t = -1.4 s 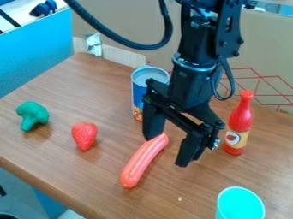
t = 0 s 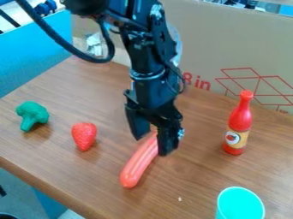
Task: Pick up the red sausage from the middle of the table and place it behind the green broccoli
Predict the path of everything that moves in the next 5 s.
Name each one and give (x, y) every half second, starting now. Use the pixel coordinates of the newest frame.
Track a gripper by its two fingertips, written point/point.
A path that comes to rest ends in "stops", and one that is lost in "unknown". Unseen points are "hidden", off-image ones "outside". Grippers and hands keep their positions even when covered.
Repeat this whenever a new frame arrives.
red sausage: (142, 160) (142, 160) (142, 160) (142, 152) (142, 140) (142, 128) (109, 96) (67, 58) (54, 67) (52, 81) (54, 83)
black robot gripper: (141, 138)/(164, 154) (134, 135)/(158, 152) (133, 139)/(158, 155) (136, 139)/(160, 153) (138, 129)/(160, 141) (140, 119)/(160, 129) (105, 90)/(125, 97) (62, 55)/(81, 60) (49, 67)/(67, 69) (46, 81)/(64, 83) (48, 83)/(65, 85)

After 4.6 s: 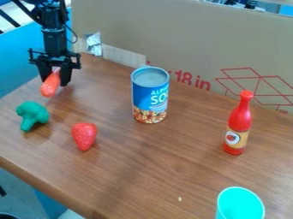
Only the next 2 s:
red sausage: (52, 82) (53, 83) (51, 85) (57, 86) (59, 86)
black robot gripper: (46, 82)/(64, 85) (46, 83)/(65, 86) (40, 85)/(65, 89) (33, 66)/(60, 70) (38, 85)/(67, 98)

